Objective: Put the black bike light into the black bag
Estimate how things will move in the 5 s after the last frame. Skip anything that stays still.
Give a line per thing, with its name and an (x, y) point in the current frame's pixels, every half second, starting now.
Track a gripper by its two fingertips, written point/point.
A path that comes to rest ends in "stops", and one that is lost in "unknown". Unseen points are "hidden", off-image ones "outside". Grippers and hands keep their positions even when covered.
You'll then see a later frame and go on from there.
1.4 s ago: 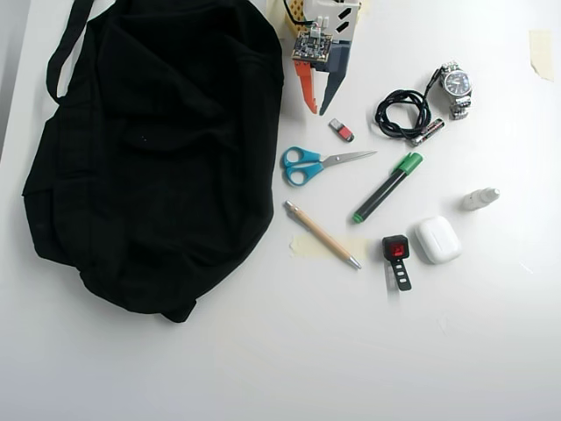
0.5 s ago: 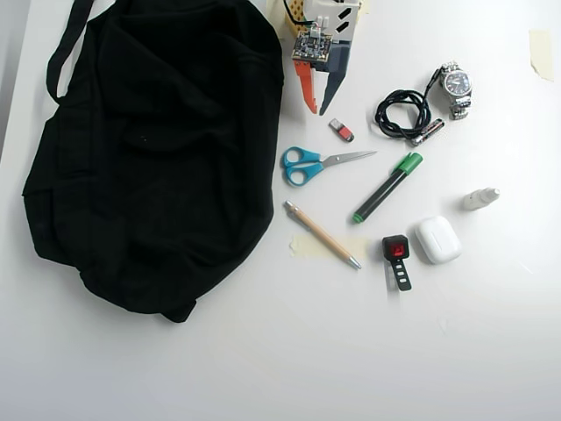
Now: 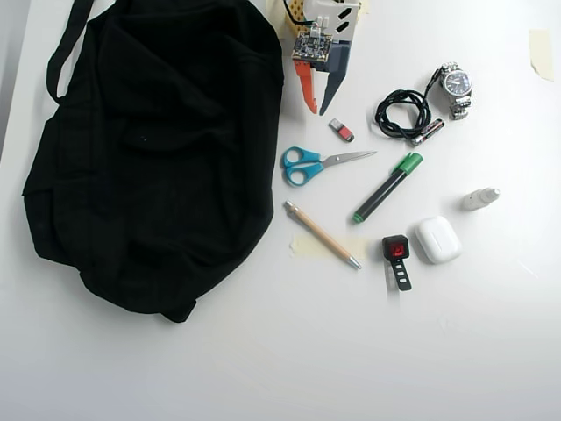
orange and grey gripper: (315, 112)/(321, 114) (320, 112)/(326, 113) (325, 111)/(331, 113) (332, 115)/(343, 115) (346, 137)/(381, 128) (360, 159)/(418, 141) (365, 185)/(428, 163) (364, 213)/(419, 191) (362, 241)/(409, 219) (369, 251)/(407, 230) (369, 255)/(407, 234)

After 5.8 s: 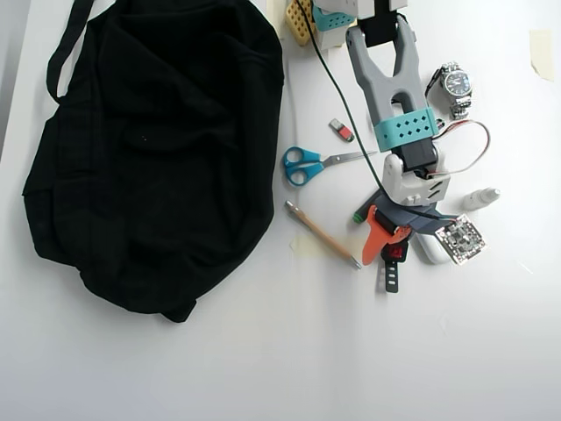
black bike light with strap: (394, 262) (394, 262) (394, 262) (396, 261) (382, 250) (345, 224) (285, 214) (209, 215) (200, 175) stops
orange and grey gripper: (366, 264)/(408, 242) (369, 265)/(409, 244) (373, 266)/(410, 247) (378, 263)/(410, 247) (366, 250)/(396, 240) (326, 225)/(359, 220) (267, 214)/(302, 214) (195, 212)/(231, 218) (185, 175)/(224, 183) stops

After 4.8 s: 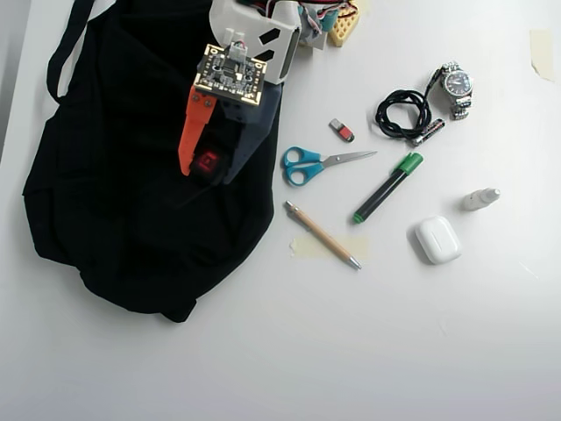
black bike light with strap: (201, 175) (200, 169) (189, 137) (168, 142) (164, 136) stops
orange and grey gripper: (186, 174)/(225, 182) (186, 168)/(225, 176) (177, 133)/(214, 143) (176, 134)/(206, 147) (251, 134)/(271, 140) (346, 92)/(357, 94) (336, 133)/(343, 134) (324, 127)/(330, 128) (318, 108)/(324, 110) (308, 103)/(314, 105) (314, 104)/(320, 106)

